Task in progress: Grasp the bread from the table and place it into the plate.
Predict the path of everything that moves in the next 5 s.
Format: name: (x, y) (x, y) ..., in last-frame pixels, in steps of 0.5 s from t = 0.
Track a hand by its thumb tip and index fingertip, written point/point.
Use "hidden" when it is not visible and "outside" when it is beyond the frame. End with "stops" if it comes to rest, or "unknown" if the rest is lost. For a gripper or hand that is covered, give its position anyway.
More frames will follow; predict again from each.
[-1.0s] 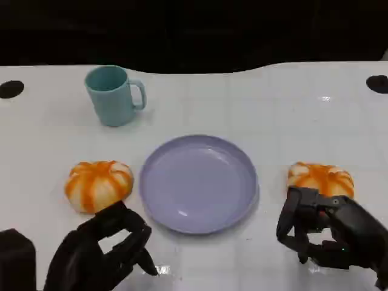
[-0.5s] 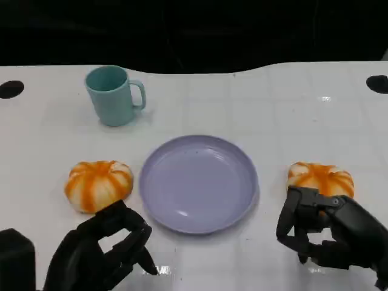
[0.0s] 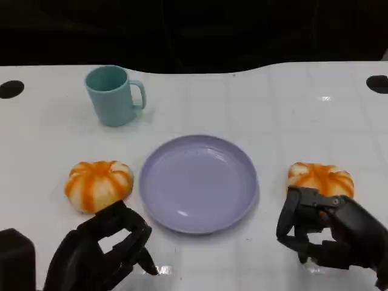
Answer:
orange-striped bread roll: (321, 187) (321, 187) (321, 187) (320, 187) (320, 188) (319, 187) (317, 186) (317, 184) (320, 176) (312, 160) (285, 141)
left robot hand: (149, 229)/(143, 227) (149, 229)/(143, 227) (149, 229)/(143, 227) (151, 226)/(146, 225) (154, 224)/(149, 222) (155, 223)/(150, 221) stops
right robot hand: (279, 238)/(280, 236) (285, 226)/(281, 220) (296, 219)/(273, 177) (309, 226)/(279, 176) (322, 233)/(286, 175) (321, 230)/(284, 176) (316, 224)/(280, 176) (311, 216)/(278, 177) (305, 199)/(285, 177) (294, 184)/(283, 165) (272, 167)/(266, 153)

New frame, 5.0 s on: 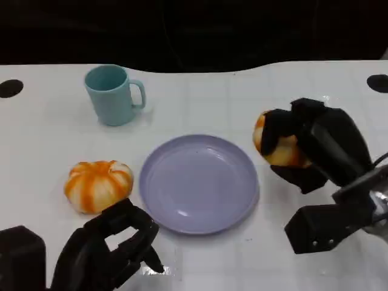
orange-striped bread roll: (285, 141) (232, 137) (216, 152) (212, 161) (203, 150) (191, 168) (170, 172) stops
right robot hand: (272, 167)/(266, 153) (222, 165)/(216, 152) (209, 180)/(199, 169) (215, 197)/(187, 168) (217, 203)/(181, 152) (215, 199)/(175, 140) (210, 198)/(172, 140) (241, 208)/(213, 169) (272, 219)/(253, 198) (288, 241)/(289, 236) (289, 248)/(295, 247)

